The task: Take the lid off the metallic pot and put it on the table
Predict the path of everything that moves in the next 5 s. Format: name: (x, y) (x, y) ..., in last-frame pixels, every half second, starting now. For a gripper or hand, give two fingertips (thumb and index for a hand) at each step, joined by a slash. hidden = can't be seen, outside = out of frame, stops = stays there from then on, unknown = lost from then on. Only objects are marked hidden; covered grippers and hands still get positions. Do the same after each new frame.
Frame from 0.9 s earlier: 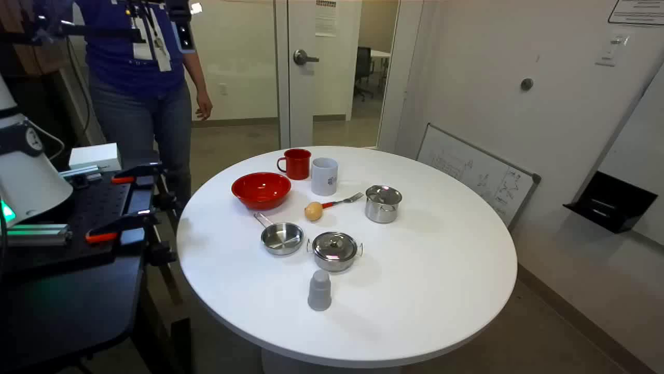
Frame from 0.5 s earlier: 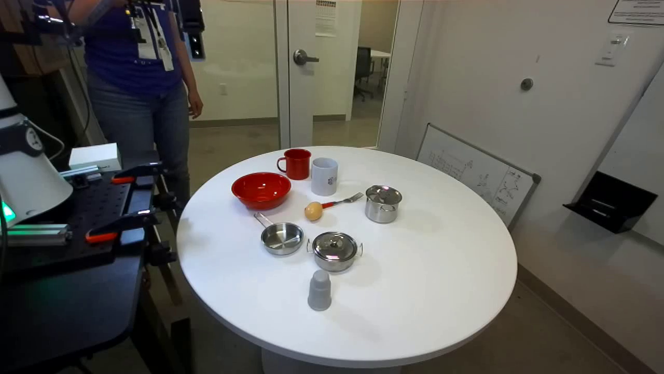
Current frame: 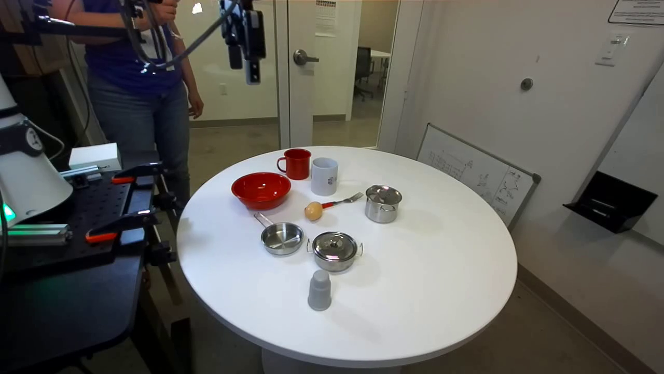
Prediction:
human hand on the left: (169, 1)/(176, 5) (178, 1)/(183, 8) outside outside outside outside (153, 8)/(162, 15) (154, 11)/(163, 18) (156, 15)/(163, 22) (154, 16)/(161, 22) (145, 11)/(152, 17)
gripper: (255, 85)/(239, 71) (319, 114)/(298, 104) (328, 121)/(306, 110) (340, 136)/(319, 123) (371, 158)/(349, 144) (386, 175)/(368, 160) (391, 188)/(377, 172) (389, 194)/(376, 178) (389, 195)/(377, 179) (388, 197)/(379, 186) (386, 195)/(384, 193)

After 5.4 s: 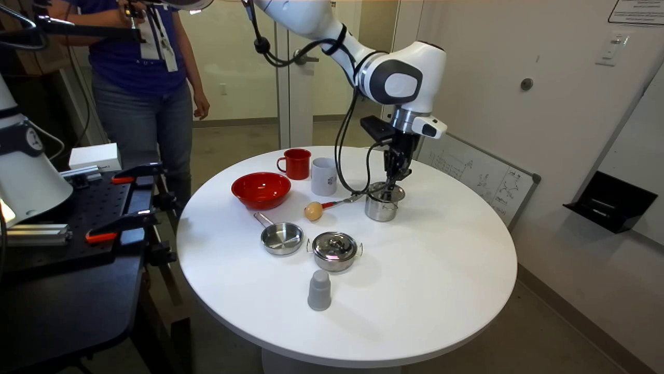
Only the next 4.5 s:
small round metal lid: (386, 192) (405, 181) (405, 191) (387, 217) (377, 228) (372, 235) (367, 235) stops
human hand on the left: (138, 7)/(145, 14) (108, 3)/(116, 9) (94, 2)/(103, 11) (81, 7)/(96, 21) (88, 26)/(103, 41) (96, 36)/(108, 51) (103, 36)/(114, 50) (101, 35)/(112, 49) (94, 18)/(104, 30) (88, 2)/(98, 12)
gripper: (389, 192)/(388, 191) (408, 178)/(408, 178) (407, 190)/(407, 190) (389, 217)/(389, 217) (379, 227)/(379, 227) (374, 235)/(374, 235) (369, 234)/(369, 233) (367, 236)/(369, 229) (372, 237)/(375, 221) (391, 225)/(393, 207)

